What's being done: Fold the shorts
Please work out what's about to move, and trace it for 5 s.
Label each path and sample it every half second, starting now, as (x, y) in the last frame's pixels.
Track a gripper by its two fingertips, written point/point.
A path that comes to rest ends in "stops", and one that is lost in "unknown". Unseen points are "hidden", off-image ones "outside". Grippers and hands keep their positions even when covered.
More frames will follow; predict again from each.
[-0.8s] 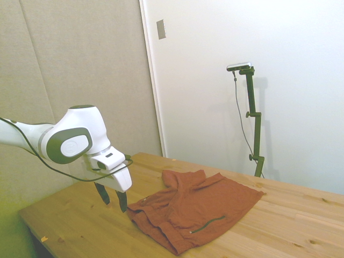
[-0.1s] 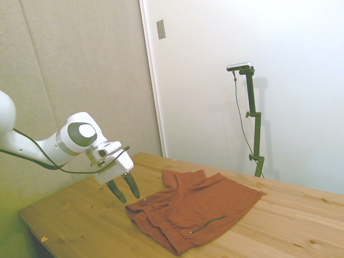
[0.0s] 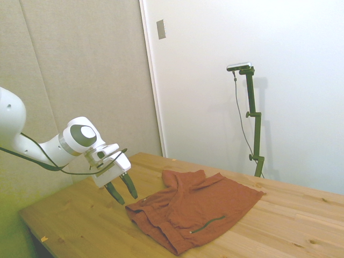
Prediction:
gripper: (135, 196)/(123, 202) (136, 197)/(125, 204) (139, 201)/(128, 207) (142, 201)/(131, 207) (139, 205)/(131, 210) (137, 209)/(132, 211) (129, 209)/(129, 209) (118, 197)/(118, 197) (132, 185)/(132, 185) (159, 217)/(159, 217) (173, 242)/(172, 242)

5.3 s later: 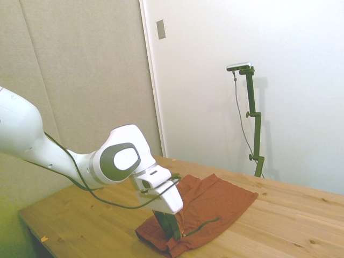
rust-orange shorts: (193, 214) (193, 214) (193, 214) (193, 214) (193, 213) (194, 213) (194, 213) (196, 212) (199, 210) (202, 214) (200, 216)
gripper: (177, 236)/(172, 234) (163, 192)/(153, 195) (152, 183)/(140, 190) (162, 181)/(150, 189) (170, 180)/(159, 187) (169, 183)/(161, 188) (167, 183)/(165, 185) (175, 178)/(175, 178) (210, 166)/(210, 166) (235, 167)/(235, 167) (228, 156)/(224, 158)

